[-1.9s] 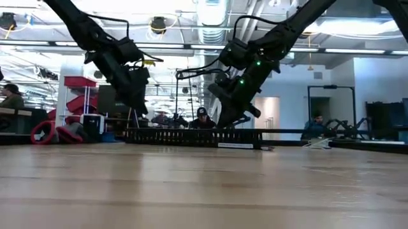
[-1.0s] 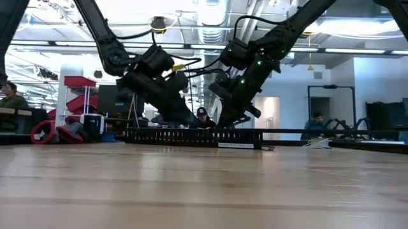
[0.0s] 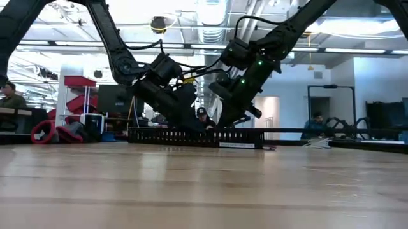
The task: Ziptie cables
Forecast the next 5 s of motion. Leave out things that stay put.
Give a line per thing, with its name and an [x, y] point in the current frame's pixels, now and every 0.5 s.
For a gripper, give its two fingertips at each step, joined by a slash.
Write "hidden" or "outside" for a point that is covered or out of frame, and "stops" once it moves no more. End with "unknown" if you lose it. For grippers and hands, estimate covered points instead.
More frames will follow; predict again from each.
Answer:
black slotted cable tray: [196, 138] [197, 138] [196, 138] [189, 138] [183, 137] stops
bundle of colored cables: [202, 144] [203, 144] [202, 144] [196, 143] [190, 142] stops
black zip tie: [194, 100] [195, 100] [194, 100] [188, 101] [183, 102] [178, 102] stops
left gripper: [201, 135]/[206, 132] [203, 135]/[207, 132] [200, 135]/[204, 132] [194, 139]/[199, 136] [191, 142]/[196, 139] [196, 126]/[200, 123] [142, 120]/[149, 119] [115, 132]/[126, 129] [112, 138]/[122, 137] stops
right gripper: [216, 129]/[221, 130] [215, 130]/[221, 130] [229, 130]/[234, 130] [232, 129]/[237, 130] [232, 129]/[236, 129] [226, 129]/[231, 130] [228, 129]/[232, 130] [228, 129]/[233, 130] [227, 129]/[232, 130] [225, 129]/[230, 130] [224, 129]/[229, 130]

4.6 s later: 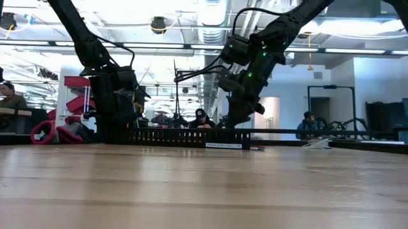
black slotted cable tray: [178, 138] [180, 138] [184, 138] stops
bundle of colored cables: [186, 144] [188, 144] [192, 144] stops
black zip tie: [178, 101] [180, 101] [183, 101] stops
left gripper: [111, 139]/[120, 138] [113, 139]/[122, 138] [116, 140]/[124, 138] [119, 140]/[126, 138] [126, 129]/[135, 126] [139, 116]/[156, 109] [151, 123]/[178, 114] [174, 133]/[192, 129] [185, 134]/[193, 131] stops
right gripper: [224, 129]/[229, 130] [224, 129]/[229, 130] [222, 129]/[227, 129] [220, 129]/[225, 129] [218, 128]/[224, 129] [216, 127]/[221, 128] stops

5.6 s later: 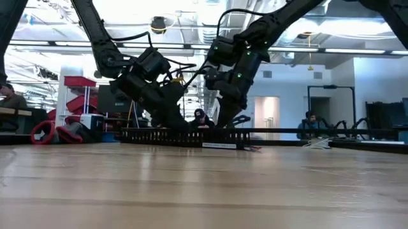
black slotted cable tray: [186, 138] [184, 138] [188, 138] [190, 138] [189, 138] [188, 138] [188, 138] [194, 138] [205, 139] [215, 139] [223, 140]
bundle of colored cables: [192, 144] [189, 144] [194, 145] [196, 145] [195, 145] [194, 145] [194, 145] [201, 146] [214, 147] [226, 148] [235, 149]
black zip tie: [184, 101] [183, 101] [186, 100] [187, 99] [186, 99] [185, 99] [183, 99] [187, 97] [197, 95] [207, 93] [211, 91]
left gripper: [183, 134]/[189, 130] [172, 115]/[177, 114] [143, 132]/[149, 129] [143, 137]/[149, 135] [142, 131]/[149, 128] [129, 127]/[140, 125] [124, 137]/[134, 136] [128, 140]/[136, 138] [133, 140]/[139, 138] [137, 140]/[143, 138] [140, 140]/[146, 138]
right gripper: [216, 128]/[221, 128] [211, 128]/[216, 128] [214, 127]/[219, 128] [215, 127]/[220, 127] [212, 127]/[217, 127] [210, 127]/[215, 127] [211, 127]/[216, 127] [216, 125]/[221, 126] [224, 123]/[229, 123] [232, 120]/[237, 120] [248, 122]/[254, 122]

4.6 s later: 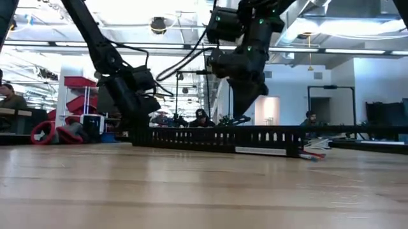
left gripper: [138, 140]/[144, 138] [140, 140]/[146, 138] [141, 140]/[147, 138] [144, 135]/[151, 133] [151, 127]/[157, 125] [160, 125]/[166, 123] [169, 115]/[173, 112] [179, 107]/[183, 104] [200, 136]/[207, 132] [204, 143]/[211, 139] [195, 140]/[202, 137]
right gripper: [234, 120]/[238, 120] [251, 124]/[256, 124] [252, 126]/[258, 126] [242, 126]/[248, 126] [231, 125]/[237, 125] [229, 125]/[235, 125] [232, 126]/[238, 126] [234, 125]/[240, 125] [231, 126]/[236, 126] [229, 127]/[234, 127] [233, 127]/[239, 127]

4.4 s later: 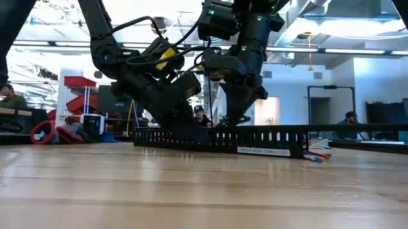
black slotted cable tray: [221, 139] [219, 139] [217, 139] [215, 139] [212, 139] [210, 139] [211, 139] [210, 139] [208, 139] stops
bundle of colored cables: [232, 148] [229, 148] [226, 147] [223, 147] [221, 146] [216, 145] [216, 145] [215, 145] [213, 145] stops
black zip tie: [210, 92] [208, 93] [207, 93] [206, 94] [206, 97] [205, 98] [205, 100] [203, 100] [201, 101] stops
left gripper: [206, 144]/[212, 140] [197, 141]/[203, 137] [188, 138]/[195, 135] [183, 138]/[190, 135] [185, 142]/[191, 139] [183, 141]/[189, 139] [179, 140]/[185, 138] [176, 140]/[182, 137] [174, 140]/[179, 137] stops
right gripper: [228, 127]/[233, 127] [232, 127]/[238, 127] [237, 127]/[243, 127] [237, 127]/[242, 127] [228, 128]/[233, 128] [219, 128]/[224, 128] [219, 114]/[223, 114] [225, 122]/[230, 122] [227, 128]/[232, 128] [227, 128]/[232, 128] [233, 128]/[238, 128]

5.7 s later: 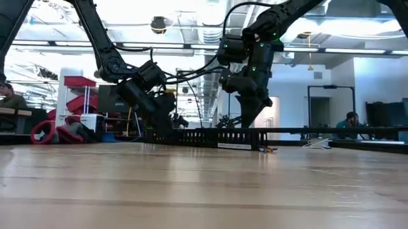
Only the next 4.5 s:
black slotted cable tray: [204, 138] [199, 138] [194, 138] [187, 138] [184, 137] [184, 137] [178, 137] stops
bundle of colored cables: [210, 144] [205, 144] [200, 143] [194, 142] [190, 141] [190, 141] [184, 141] stops
black zip tie: [197, 104] [194, 103] [191, 102] [186, 104] [184, 104] [184, 104] [177, 105] [173, 105] stops
left gripper: [170, 141]/[177, 138] [174, 141]/[181, 138] [177, 141]/[183, 138] [177, 140]/[183, 137] [177, 139]/[183, 137] [177, 139]/[182, 137] [175, 134]/[183, 131] [141, 125]/[150, 121] [130, 131]/[139, 128] [130, 137]/[138, 135]
right gripper: [242, 128]/[246, 128] [236, 128]/[241, 128] [231, 128]/[236, 129] [233, 126]/[238, 126] [236, 124]/[241, 124] [236, 124]/[241, 123] [229, 129]/[234, 129] stops

